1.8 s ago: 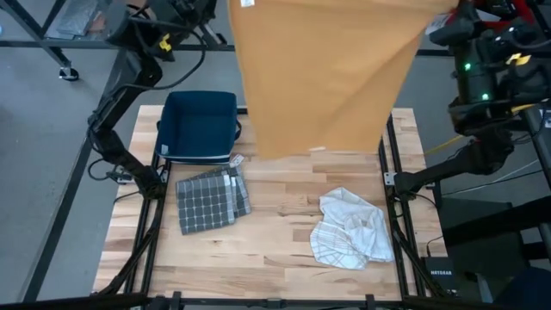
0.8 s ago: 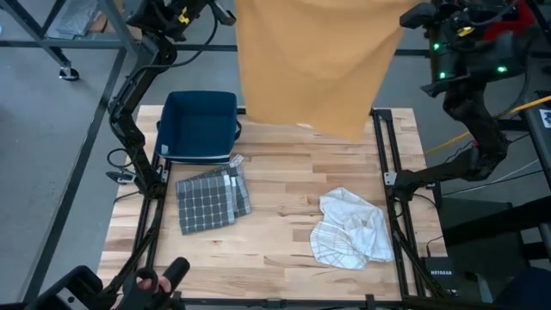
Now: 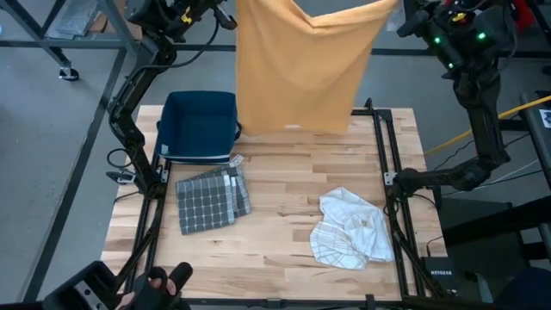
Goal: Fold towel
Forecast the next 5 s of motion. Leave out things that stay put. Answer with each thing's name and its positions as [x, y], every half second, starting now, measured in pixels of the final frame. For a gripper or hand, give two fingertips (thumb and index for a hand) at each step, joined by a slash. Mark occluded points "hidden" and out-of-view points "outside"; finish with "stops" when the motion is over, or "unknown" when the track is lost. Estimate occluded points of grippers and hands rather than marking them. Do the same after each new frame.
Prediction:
orange towel: [304, 65] [307, 59] [304, 59] [306, 61] [312, 78] [317, 89] [320, 90] [325, 98] [318, 104] [315, 106] [319, 115]
hand on the left: [170, 283]/[156, 282] [170, 274]/[156, 277] [177, 256]/[162, 257] [183, 268]/[170, 270] outside outside outside outside [168, 288]/[161, 279] [165, 280]/[169, 280] [170, 286]/[173, 289]
robot's left gripper: outside outside outside outside [266, 9]/[266, 9] [257, 17]/[257, 17] [247, 13]/[247, 13] [251, 23]/[251, 23] [252, 4]/[252, 4] [261, 7]/[261, 7] [257, 47]/[257, 47]
robot's right gripper: outside outside outside outside [410, 26]/[410, 26] [425, 47]/[425, 47] [441, 52]/[441, 52] [442, 45]/[442, 45] [422, 43]/[422, 43] [411, 43]/[411, 43] [404, 77]/[404, 77]

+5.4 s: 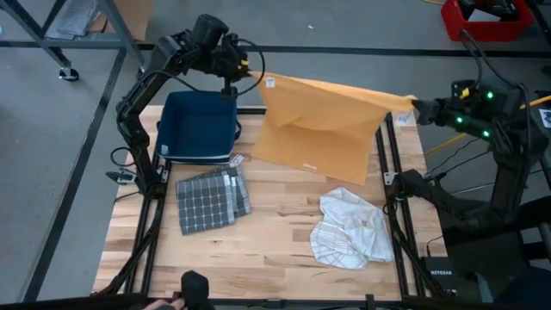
orange towel: [322, 126] [319, 133] [316, 138] [314, 139] [313, 140] [311, 141] [310, 144] [309, 146] [310, 147] [313, 148] [314, 150]
hand on the left: [181, 301]/[170, 303] outside outside outside outside outside outside outside outside outside [192, 299]/[186, 296]
robot's left gripper: [251, 74]/[251, 74] [251, 83]/[251, 83] [245, 91]/[245, 91] [244, 94]/[244, 94] [245, 94]/[245, 94] [249, 90]/[249, 90] [251, 90]/[251, 90] [250, 94]/[250, 94] [243, 104]/[243, 104] [241, 110]/[241, 110] [253, 104]/[253, 104]
robot's right gripper: [413, 102]/[413, 102] [411, 124]/[411, 124] [401, 139]/[401, 139] [389, 120]/[389, 120] [375, 128]/[375, 128] [372, 128]/[372, 128] [361, 127]/[361, 127] [351, 136]/[351, 136] [344, 154]/[344, 154] [338, 170]/[338, 170] [339, 176]/[339, 176]

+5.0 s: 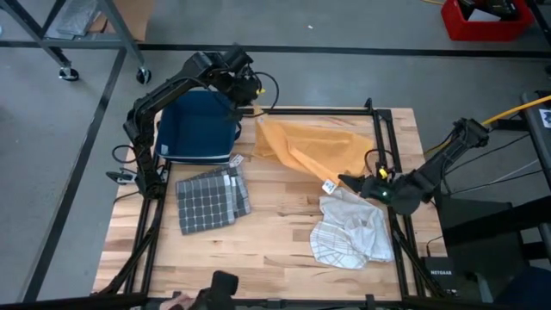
hand on the left: [191, 299]/[186, 296] [198, 301]/[189, 299] outside [210, 281]/[216, 288] [215, 279]/[223, 284] [212, 276]/[220, 281] [210, 276]/[220, 280] outside outside outside outside
robot's left gripper: [251, 105]/[251, 105] [251, 116]/[251, 116] [255, 114]/[255, 114] [263, 117]/[263, 117] [267, 110]/[267, 110] [261, 111]/[261, 111] [261, 108]/[261, 111] [249, 116]/[250, 123] [255, 136]/[257, 141] [265, 136]/[266, 142] [257, 132]/[260, 137]
robot's right gripper: [339, 176]/[339, 176] [332, 178]/[332, 178] [340, 179]/[340, 179] [358, 170]/[358, 170] [370, 157]/[370, 157] [376, 148]/[376, 148] [373, 144]/[374, 144] [365, 145]/[377, 145] [366, 162]/[378, 160] stops

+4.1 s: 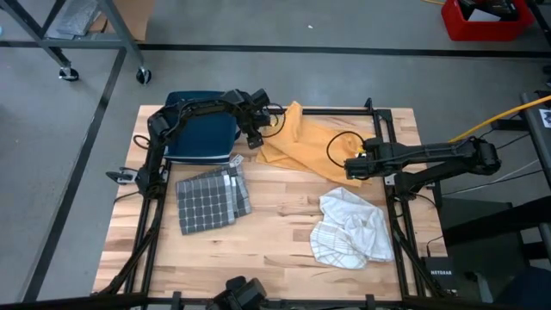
orange towel: [313, 147] [313, 147] [313, 147] [312, 147] [311, 148] [309, 153] [308, 158] [307, 164] [304, 169] stops
robot's left gripper: [256, 138]/[258, 143] [262, 135]/[264, 140] [260, 130]/[262, 136] [261, 135]/[263, 140] [254, 143]/[255, 144] [252, 159]/[252, 159] [255, 167]/[255, 167] [256, 178]/[256, 178] [256, 190]/[255, 193] [250, 187]/[248, 195] [245, 186]/[243, 193]
robot's right gripper: [366, 161]/[377, 160] [363, 161]/[375, 160] [361, 161]/[373, 159] [360, 161]/[371, 159] [360, 160]/[371, 158] [360, 159]/[371, 158] [360, 159]/[371, 158] [360, 158]/[371, 156] [360, 159]/[371, 157] [359, 155]/[368, 148] [357, 158]/[361, 148]

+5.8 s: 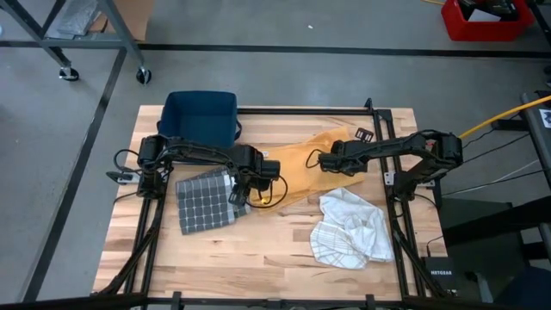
robot's left gripper: [245, 182]/[243, 189] [262, 174]/[260, 181] [265, 153]/[265, 161] [321, 142]/[322, 150] [327, 144]/[328, 151] [332, 143]/[333, 150] [344, 148]/[345, 155] [339, 145]/[340, 152] [341, 146]/[342, 147] [337, 131]/[337, 131] [333, 122]/[333, 122]
robot's right gripper: [359, 145]/[359, 144] [361, 138]/[362, 137] [360, 141]/[360, 141] [367, 127]/[367, 126] [360, 133]/[361, 132] [348, 132]/[349, 131] stops

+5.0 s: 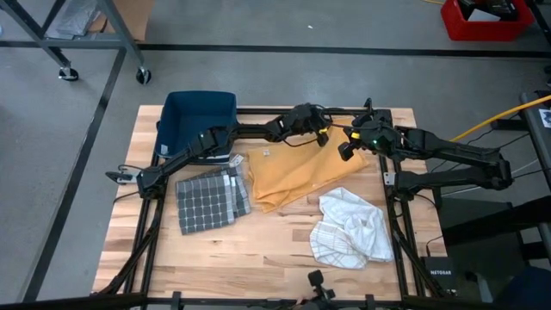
orange towel: [304, 164] [304, 164] [304, 164] [304, 164] [298, 163] [296, 162] [294, 161] [292, 159] [300, 158] [307, 159] [308, 159]
hand on the left: [307, 305]/[306, 300] [309, 307]/[307, 301] [284, 308]/[283, 303] outside outside outside outside outside outside outside outside
robot's left gripper: [333, 122]/[333, 122] [336, 122]/[339, 128] [309, 129]/[310, 135] [284, 153]/[285, 155] [276, 151]/[276, 151] [275, 152]/[275, 152] [275, 152]/[275, 152] [269, 149]/[269, 149] [275, 146]/[275, 146] [293, 146]/[293, 146] [297, 143]/[297, 143]
robot's right gripper: [345, 130]/[345, 129] [339, 140]/[344, 137] [340, 158]/[344, 154] [342, 164]/[343, 163] [351, 167]/[352, 166] [342, 163]/[342, 163] [341, 166]/[341, 166] [358, 175]/[358, 174] [357, 170]/[357, 170] [350, 167]/[351, 166] [344, 167]/[345, 167]

